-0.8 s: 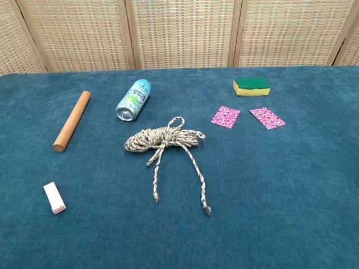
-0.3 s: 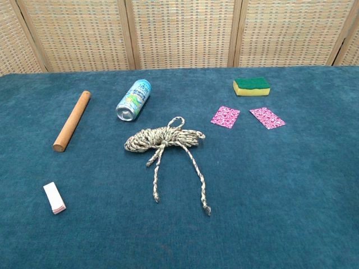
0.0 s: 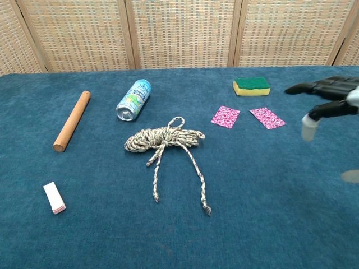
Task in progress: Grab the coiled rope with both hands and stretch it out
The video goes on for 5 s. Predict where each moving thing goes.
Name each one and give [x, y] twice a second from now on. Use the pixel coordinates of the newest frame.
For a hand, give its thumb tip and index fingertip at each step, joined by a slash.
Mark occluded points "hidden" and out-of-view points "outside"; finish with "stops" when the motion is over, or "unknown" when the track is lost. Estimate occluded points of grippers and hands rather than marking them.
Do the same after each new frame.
left robot hand: outside outside outside outside outside outside outside outside outside [102, 185]/[132, 156] [127, 187]/[149, 170]
right robot hand: [343, 177]/[307, 139] [253, 197]/[228, 178] [213, 208]/[194, 197] [210, 211]/[195, 201] [213, 210]/[200, 201] [205, 202]/[199, 197] [202, 196]/[197, 194] [203, 189]/[198, 187] [217, 175]/[212, 172] [230, 161]/[225, 159] [226, 161]/[221, 159]

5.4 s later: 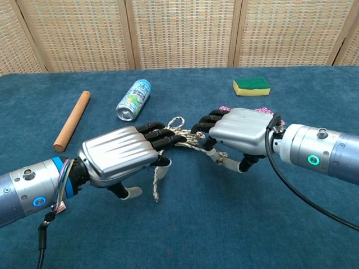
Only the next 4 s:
coiled beige braided rope: [167, 142] [167, 142] [167, 142] [166, 142] [165, 142] [161, 141] [155, 141] [156, 146] [157, 149]
left robot hand: [141, 191]/[159, 178] [154, 194]/[166, 187] [156, 197]/[163, 192] [153, 197]/[156, 193] [132, 185]/[135, 180] [88, 165]/[91, 161] [35, 145]/[38, 141] [15, 145]/[18, 141] [17, 156]/[56, 98]
right robot hand: [223, 161]/[218, 159] [223, 164]/[218, 161] [223, 165]/[218, 163] [224, 167]/[218, 164] [227, 166]/[222, 163] [247, 154]/[242, 151] [278, 136]/[273, 133] [311, 132]/[306, 129] [321, 141]/[276, 96]

